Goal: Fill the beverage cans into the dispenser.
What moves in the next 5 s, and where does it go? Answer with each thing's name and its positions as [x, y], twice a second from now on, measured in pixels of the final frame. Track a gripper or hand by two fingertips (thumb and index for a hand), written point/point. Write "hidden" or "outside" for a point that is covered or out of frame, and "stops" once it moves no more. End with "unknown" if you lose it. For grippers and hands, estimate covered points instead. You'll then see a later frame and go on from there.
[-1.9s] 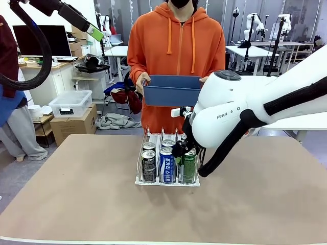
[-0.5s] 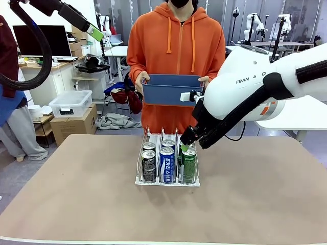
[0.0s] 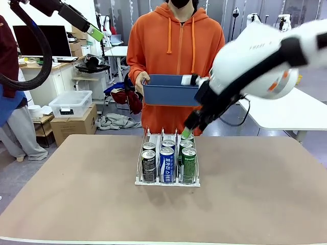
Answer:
black Pepsi can: hidden hidden hidden hidden [172, 88] [171, 82] [163, 62] [139, 52] [123, 59] stops
hand on the left: [149, 80]/[143, 90] [148, 80]/[143, 90] [148, 81]/[142, 91] [160, 84]/[160, 88] [167, 83]/[171, 85] [165, 79]/[170, 83] [160, 66]/[165, 72] [144, 58]/[147, 68] [132, 61]/[134, 75] stops
hand on the right: [198, 80]/[202, 93] [197, 80]/[201, 99] [197, 80]/[200, 99] [197, 79]/[202, 98] [198, 80]/[202, 99] [197, 82]/[201, 101] [197, 82]/[201, 101] [195, 82]/[200, 100] [193, 82]/[198, 100] [194, 83]/[199, 101] [196, 83]/[201, 102]
robot's right gripper: [201, 131]/[185, 137] [225, 93]/[214, 96] [245, 49]/[234, 49] [254, 29]/[241, 27] [257, 22]/[243, 20] [257, 20]/[243, 17] stops

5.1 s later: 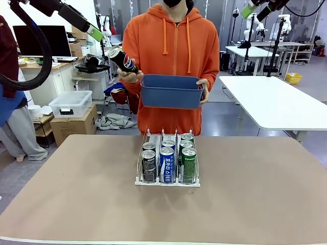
robot's left gripper: [101, 38]/[98, 33] [101, 38]/[98, 33] [107, 49]/[103, 41] [111, 56]/[105, 45] [115, 58]/[108, 49] [117, 61]/[110, 52] [120, 59]/[113, 51] [121, 59]/[115, 52] [117, 59]/[114, 56] stops

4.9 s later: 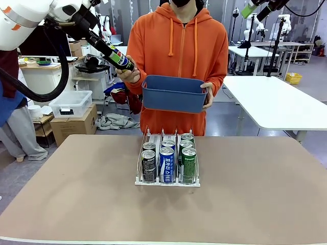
black Pepsi can: [120, 59] [120, 59] [120, 60] [120, 60] [120, 60] [120, 60] [120, 61] [120, 62] [119, 68] [121, 88] [123, 103]
hand on the left: [130, 57]/[132, 72] [130, 57]/[132, 72] [142, 70]/[138, 92] [142, 73]/[140, 93] [143, 77]/[141, 94] [146, 78]/[145, 93] [148, 77]/[147, 92] stops
hand on the right: [201, 86]/[204, 107] [201, 85]/[204, 106] [200, 83]/[203, 103] [199, 82]/[202, 102] [198, 81]/[201, 101] [200, 78]/[204, 99] stops
robot's left gripper: [117, 59]/[113, 54] [118, 59]/[113, 54] [118, 60]/[113, 54] [118, 60]/[113, 54] [118, 60]/[113, 54] [118, 60]/[113, 54] [118, 60]/[113, 55] [117, 61]/[112, 56] [117, 65]/[112, 59] [117, 80]/[111, 72] [121, 106]/[117, 98]

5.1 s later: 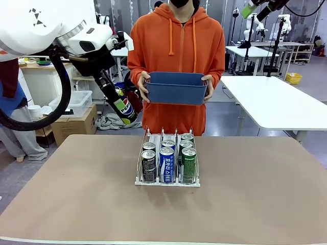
black Pepsi can: [123, 106] [123, 109] [132, 127] [143, 149] [145, 154] [143, 166] [143, 163] [145, 162] [146, 161] [148, 164] [148, 166]
black can with white print: [149, 166] [149, 166] [149, 166] [149, 166] [149, 166] [149, 166] [150, 165] [151, 162] [152, 158] stops
black soda can: [149, 157] [149, 157] [149, 157] [149, 157] [149, 157] [149, 157] [150, 157] [151, 154] [151, 151] stops
robot's left gripper: [122, 107]/[117, 98] [122, 107]/[117, 98] [137, 129]/[131, 117] [147, 155]/[141, 142] [147, 157]/[141, 144] [145, 169]/[140, 156] [143, 166]/[138, 154] [149, 166]/[143, 154] [148, 160]/[142, 150] [151, 166]/[145, 155] [152, 169]/[145, 155]

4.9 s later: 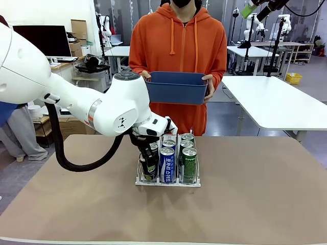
blue Pocari Sweat can: hidden hidden hidden hidden hidden hidden hidden hidden hidden [166, 65] [139, 54]
hand on the left: [150, 77]/[148, 92] [150, 78]/[148, 92] [150, 78]/[148, 93] [149, 78]/[147, 93] [149, 78]/[147, 93] [149, 78]/[148, 93] [150, 78]/[148, 93] [159, 85]/[161, 93] [167, 88]/[172, 90] [164, 65]/[169, 71] [146, 57]/[146, 69]
robot's left gripper: [151, 168]/[145, 156] [153, 168]/[145, 152] [148, 161]/[139, 144] [148, 158]/[139, 140] [148, 159]/[138, 141] [138, 136]/[131, 121] [108, 93]/[107, 83] [97, 43]/[92, 35] [98, 37]/[92, 26] stops

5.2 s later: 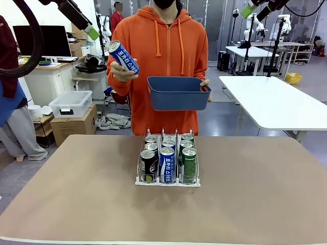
robot's left gripper: [96, 37]/[90, 26] [96, 37]/[90, 26] [96, 37]/[90, 26] [96, 37]/[91, 26] [97, 46]/[89, 33] [107, 52]/[98, 40] [117, 55]/[106, 44] [121, 55]/[108, 45] [125, 58]/[111, 49] [125, 60]/[112, 50] [125, 59]/[115, 53]

